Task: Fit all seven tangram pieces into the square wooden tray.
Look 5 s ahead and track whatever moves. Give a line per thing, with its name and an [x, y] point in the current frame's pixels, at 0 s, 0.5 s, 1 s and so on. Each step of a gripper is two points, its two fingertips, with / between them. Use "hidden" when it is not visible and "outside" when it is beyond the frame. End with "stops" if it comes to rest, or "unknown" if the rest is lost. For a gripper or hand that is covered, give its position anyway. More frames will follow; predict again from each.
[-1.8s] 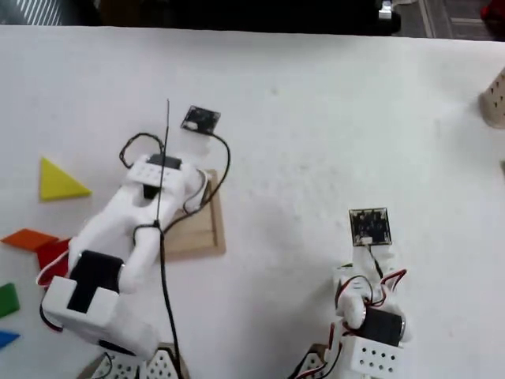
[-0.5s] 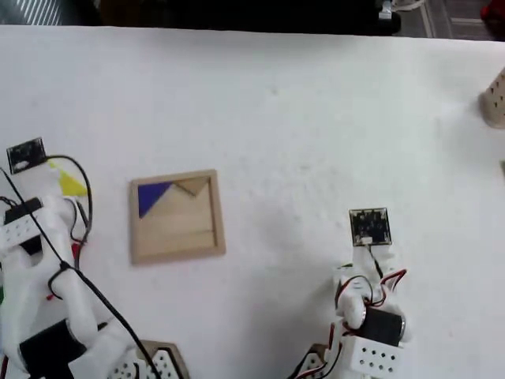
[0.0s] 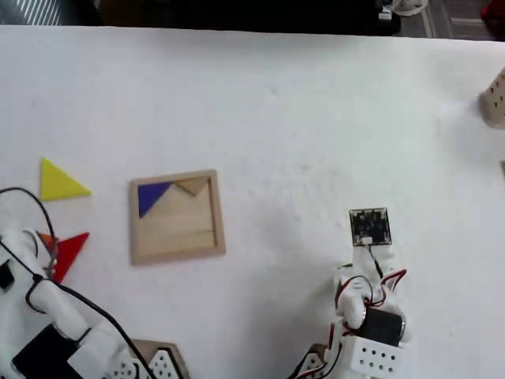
left gripper: [24, 276]/[37, 264] [0, 302]/[13, 288] [0, 310]/[19, 292] [0, 311]/[17, 293] [0, 309]/[15, 291] [0, 308]/[15, 290] [0, 301]/[16, 284] [0, 283]/[9, 263] [0, 288]/[0, 271] outside [7, 309]/[27, 294]

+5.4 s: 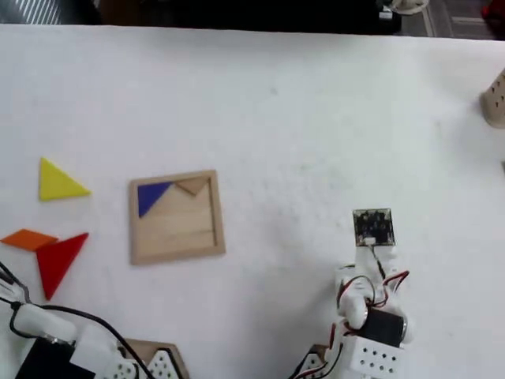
small blue triangle: hidden [2, 339] hidden hidden hidden [2, 339] [2, 339] [2, 339] [2, 339] [12, 322] [21, 305]
left gripper: [3, 309]/[21, 292] [11, 313]/[34, 297] [21, 307]/[42, 293] [32, 301]/[50, 289] [84, 273]/[101, 267] [112, 261]/[128, 259] [117, 260]/[132, 259] [122, 258]/[137, 260] [123, 261]/[137, 263] stops

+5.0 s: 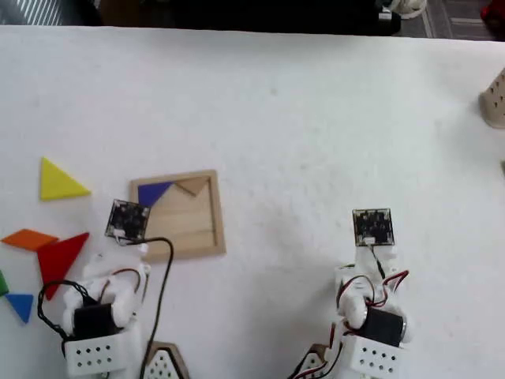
left gripper: [125, 262]/[139, 265] [125, 262]/[139, 265] [83, 271]/[98, 270] [45, 286]/[61, 275] [17, 295]/[35, 280] [8, 306]/[28, 288] [8, 306]/[33, 286] [11, 307]/[44, 284] [7, 311]/[39, 290] [8, 314]/[40, 291] [9, 313]/[42, 294]

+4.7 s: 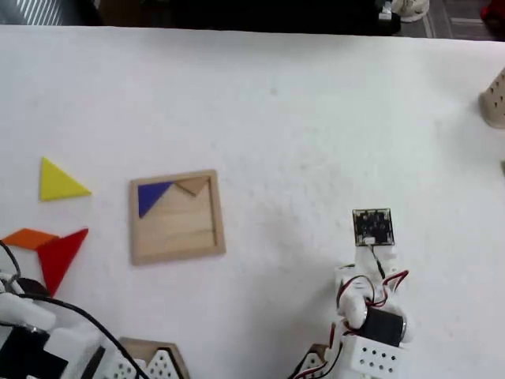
small blue triangle: hidden hidden hidden hidden hidden [24, 308] hidden hidden [24, 320] hidden hidden
left gripper: [8, 313]/[44, 293] [9, 313]/[40, 294] [10, 312]/[36, 295] [10, 309]/[33, 292] [9, 306]/[31, 291] [9, 303]/[29, 290] [13, 302]/[33, 289] [15, 308]/[34, 300] [15, 315]/[34, 311] [14, 315]/[32, 313] [14, 315]/[31, 314]

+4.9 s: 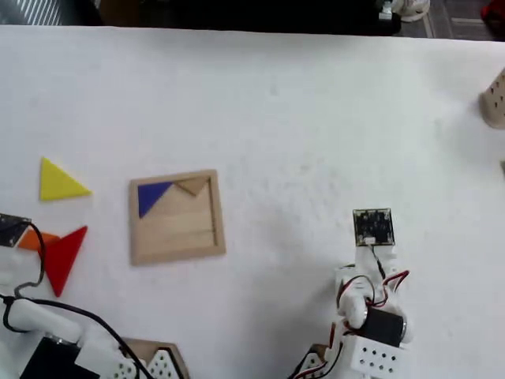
small blue triangle: hidden hidden hidden hidden hidden [88, 267] [123, 249] [151, 238] [159, 238] hidden hidden
left gripper: [13, 315]/[31, 313] [15, 316]/[32, 316] [17, 318]/[33, 319] [18, 315]/[34, 317] [19, 310]/[35, 312] [59, 279]/[78, 280] [122, 241]/[143, 241] [148, 228]/[174, 226] [153, 228]/[184, 228] [166, 230]/[190, 238] [165, 231]/[186, 239]

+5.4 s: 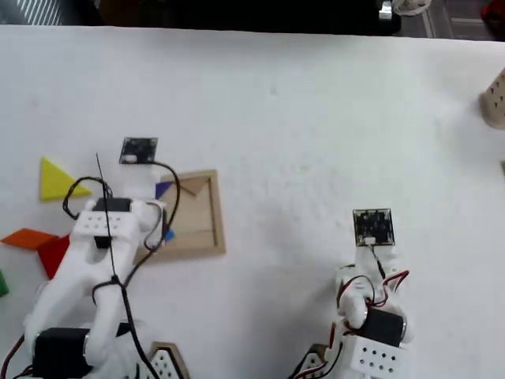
small blue triangle: [160, 236] hidden hidden [153, 236] [146, 234] hidden [144, 234] hidden hidden [141, 240] [139, 242]
left gripper: [147, 228]/[165, 230] [158, 231]/[174, 235] [165, 232]/[180, 237] [155, 225]/[170, 227] [134, 225]/[151, 226] [148, 225]/[164, 227] [147, 223]/[163, 226] [145, 223]/[162, 226] [155, 225]/[171, 228] [146, 223]/[162, 225] [136, 221]/[152, 223]

